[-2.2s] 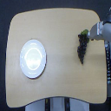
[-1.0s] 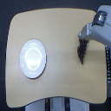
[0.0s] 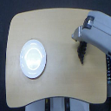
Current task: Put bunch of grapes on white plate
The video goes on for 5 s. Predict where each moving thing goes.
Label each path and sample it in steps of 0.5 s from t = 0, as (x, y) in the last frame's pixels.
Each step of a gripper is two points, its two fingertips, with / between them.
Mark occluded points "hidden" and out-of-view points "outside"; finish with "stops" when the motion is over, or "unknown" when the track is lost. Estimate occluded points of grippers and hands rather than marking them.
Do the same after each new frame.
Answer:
bunch of dark grapes: (83, 45) (83, 45) (83, 45) (83, 45) (83, 45) (83, 45) (82, 45) (81, 43) (80, 39) (74, 35) (66, 38)
robot gripper: (76, 41)/(90, 42) (77, 43)/(89, 44) (77, 42)/(90, 43) (77, 41)/(90, 42) (77, 42)/(89, 43) (79, 43)/(88, 43) (81, 43)/(86, 43) (81, 40)/(85, 41) (79, 36)/(83, 37) (74, 32)/(78, 32) (65, 34)/(69, 35)

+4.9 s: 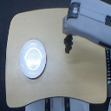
bunch of dark grapes: (69, 36) (51, 46) (40, 55) (31, 62) (29, 62) (30, 61) stops
robot gripper: (68, 32)/(72, 33) (49, 43)/(54, 43) (38, 51)/(42, 52) (29, 58)/(33, 59) (27, 59)/(31, 59) (28, 58)/(32, 59) (28, 58)/(32, 58) (27, 58)/(34, 58) (25, 57)/(36, 58) (23, 54)/(37, 55) (22, 47)/(37, 48)

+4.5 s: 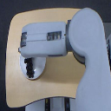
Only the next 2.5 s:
robot gripper: (23, 54)/(37, 55) (22, 47)/(37, 48) (21, 40)/(36, 41) (28, 36)/(44, 37) (47, 29)/(63, 30) (65, 26)/(81, 27)

